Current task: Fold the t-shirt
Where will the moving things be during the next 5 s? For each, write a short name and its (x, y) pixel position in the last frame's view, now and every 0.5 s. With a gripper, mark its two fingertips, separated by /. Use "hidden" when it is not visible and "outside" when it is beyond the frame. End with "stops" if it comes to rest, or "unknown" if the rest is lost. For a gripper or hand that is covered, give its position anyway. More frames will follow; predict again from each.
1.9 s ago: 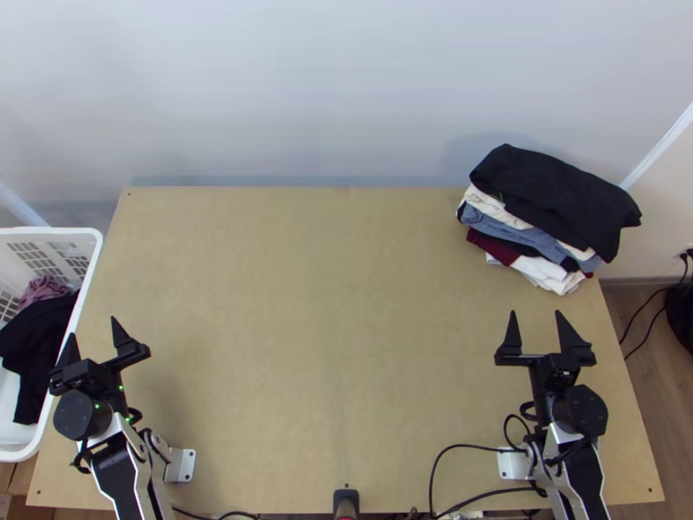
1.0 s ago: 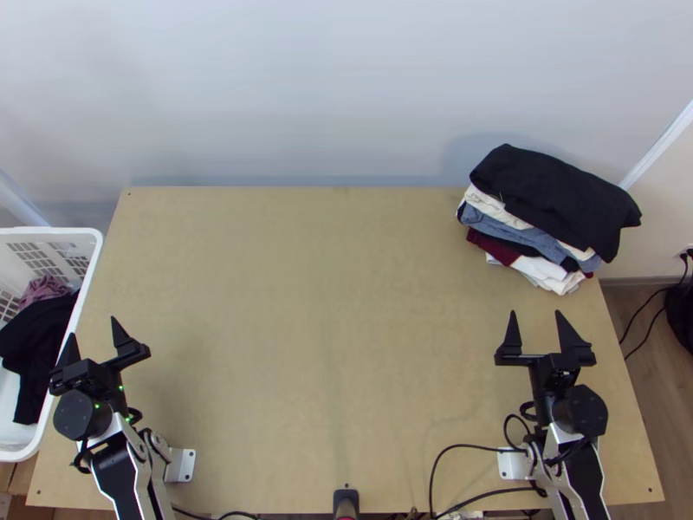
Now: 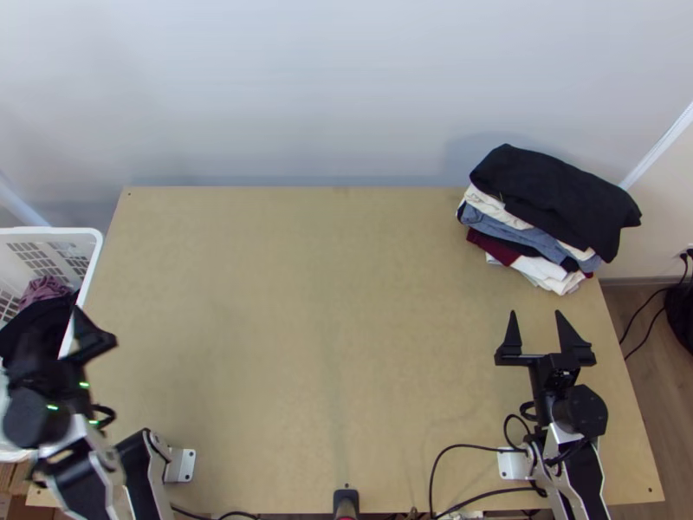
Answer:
robot's left gripper: (54, 310)/(54, 310) outside outside outside (9, 331)/(9, 331) (26, 331)/(26, 331) outside outside (25, 329)/(25, 329) (32, 328)/(32, 328) outside

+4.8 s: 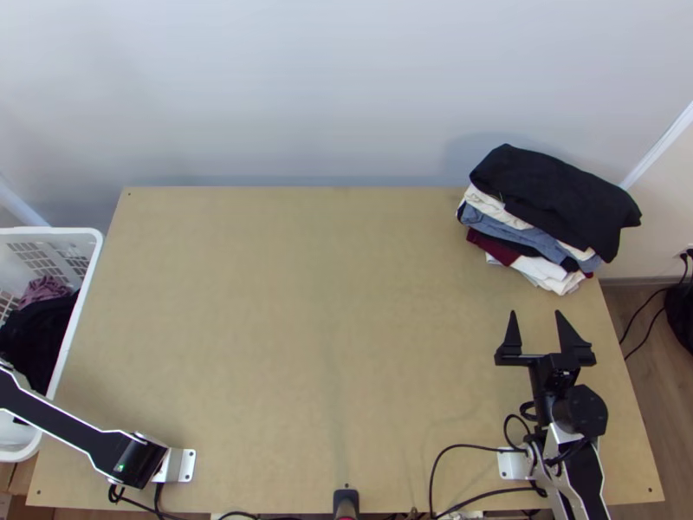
black t-shirt: (34, 346) (19, 322) (4, 299) (24, 325) (68, 265) (193, 276) (302, 281) (403, 279) (391, 285) (334, 303) (325, 308)
robot's left gripper: (27, 329)/(27, 329) outside outside outside outside (86, 151)/(86, 151) (322, 204)/(322, 204) (477, 197)/(477, 197) (331, 195)/(331, 195) (251, 338)/(251, 338) (229, 345)/(229, 345)

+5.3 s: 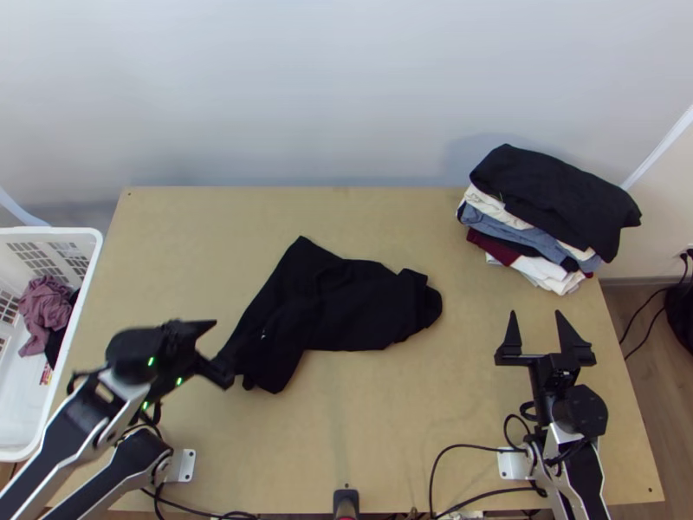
robot's left gripper: (235, 329)/(235, 329) (225, 278)/(225, 278) (183, 262)/(183, 262) (167, 262)/(167, 262) (184, 258)/(184, 258) (189, 264)/(189, 264) (184, 265)/(184, 265) (177, 266)/(177, 266) (178, 266)/(178, 266) (177, 263)/(177, 263) (189, 261)/(189, 261)
robot's right gripper: (536, 309)/(536, 309) (536, 309)/(536, 309) (534, 309)/(534, 309) (520, 311)/(520, 311) (461, 279)/(461, 279) (372, 337)/(372, 337) (314, 354)/(314, 354) (304, 355)/(304, 355) (295, 353)/(295, 353) (293, 351)/(293, 351) (326, 289)/(326, 289)

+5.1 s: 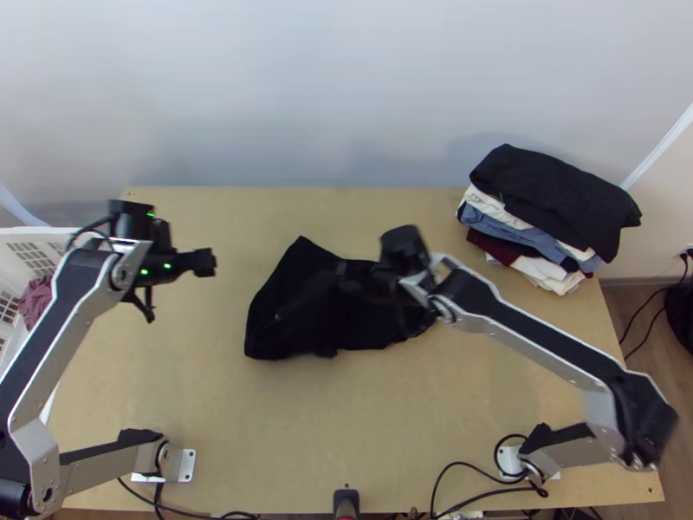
black t-shirt: (334, 303) (352, 294) (370, 280) (391, 270) (396, 269) (402, 269) (406, 269) (406, 269) (403, 259) (390, 213) (384, 179)
robot's left gripper: (199, 262)/(199, 262) (245, 277)/(245, 277) (255, 277)/(255, 277) (278, 276)/(278, 276) (285, 274)/(285, 274) (301, 242)/(301, 242) (307, 247)/(307, 247) (313, 251)/(313, 251) (309, 244)/(309, 244) (210, 137)/(248, 126) (150, 121)/(193, 105)
robot's right gripper: (337, 278)/(337, 278) (391, 232)/(391, 232) (452, 189)/(452, 189) (494, 173)/(494, 173) (515, 177)/(515, 177) (521, 187)/(521, 187) (518, 188)/(518, 188) (517, 190)/(517, 190) (519, 192)/(519, 192) (539, 130)/(539, 130) (604, 91)/(604, 91)

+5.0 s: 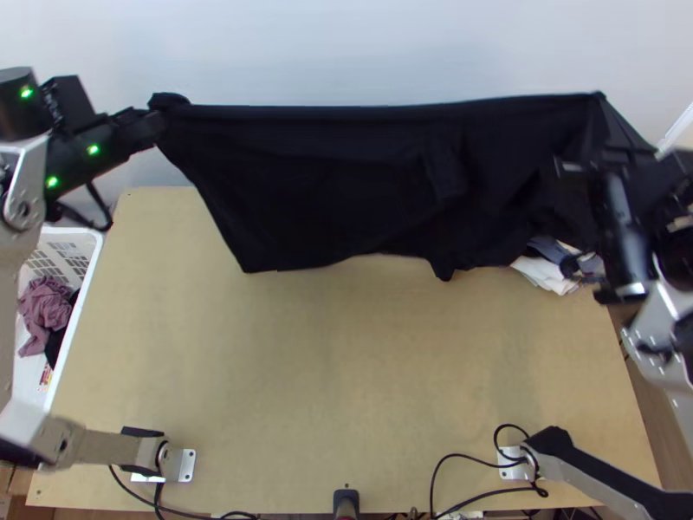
black t-shirt: (384, 179) (374, 256) (363, 333) (357, 328) (360, 322) (360, 321) (360, 317) (360, 315) (361, 315) (360, 315) (360, 309)
robot's left gripper: (150, 121)/(193, 105) (144, 221)/(186, 216) (212, 297)/(218, 296) (233, 273)/(262, 268) (275, 246)/(275, 246) (240, 238)/(240, 238) (232, 251)/(232, 251) (236, 266)/(236, 266) (243, 271)/(243, 271) (246, 271)/(246, 271) (241, 255)/(241, 255)
robot's right gripper: (604, 91)/(604, 91) (584, 222)/(584, 222) (517, 281)/(517, 281) (484, 274)/(484, 274) (475, 274)/(475, 274) (472, 270)/(472, 270) (478, 255)/(478, 255) (486, 248)/(486, 248) (485, 248)/(485, 248) (485, 248)/(485, 248) (494, 252)/(494, 252)

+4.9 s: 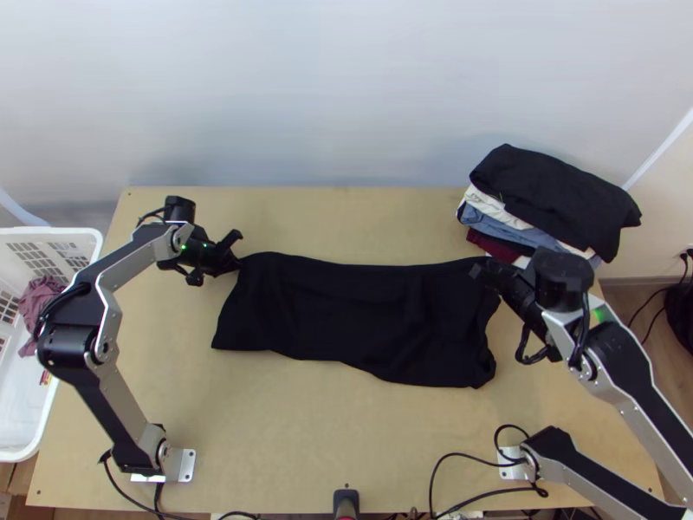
black t-shirt: (360, 316) (363, 282) (347, 232) (337, 199) (331, 176) (325, 154) (336, 223) (346, 292) (338, 313) (329, 333) (327, 338)
robot's left gripper: (244, 263)/(244, 263) (197, 208)/(221, 180) (122, 151)/(154, 122) (67, 114)/(75, 110) (23, 119)/(76, 94) (41, 89)/(94, 66) outside outside (72, 285)/(120, 268) (116, 274)/(158, 259) (145, 264)/(182, 249)
robot's right gripper: (490, 255)/(490, 255) (519, 226)/(519, 226) (534, 177)/(534, 177) (479, 138)/(533, 144) (477, 128)/(527, 127) (551, 48)/(594, 49) outside outside (516, 247)/(549, 242) (491, 239)/(491, 239) (460, 220)/(460, 220)

